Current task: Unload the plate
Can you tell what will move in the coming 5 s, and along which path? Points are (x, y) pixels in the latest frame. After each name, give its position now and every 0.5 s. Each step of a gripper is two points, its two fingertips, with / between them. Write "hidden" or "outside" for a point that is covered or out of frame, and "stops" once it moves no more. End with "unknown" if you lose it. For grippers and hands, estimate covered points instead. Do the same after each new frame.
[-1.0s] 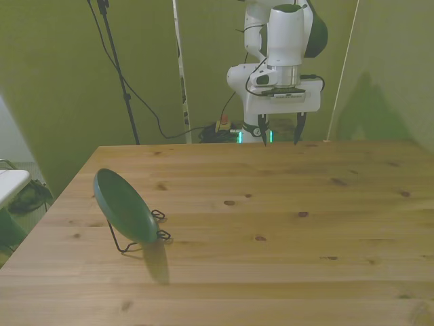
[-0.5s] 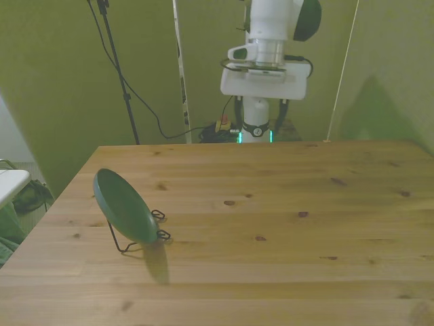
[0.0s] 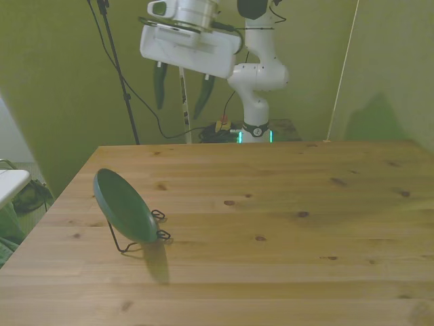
green plate: (126, 206) (126, 206) (126, 206) (126, 206) (126, 206) (126, 206) (126, 206) (126, 204) (126, 201) (205, 175) (259, 189)
gripper: (161, 106)/(193, 116) (159, 121)/(193, 129) (109, 130)/(146, 141) (69, 148)/(106, 162) (75, 166)/(112, 177) (79, 173)/(116, 183) (84, 181)/(110, 187) (94, 184)/(103, 187) (98, 177)/(98, 178) (159, 127)/(159, 127) (244, 173)/(244, 173)

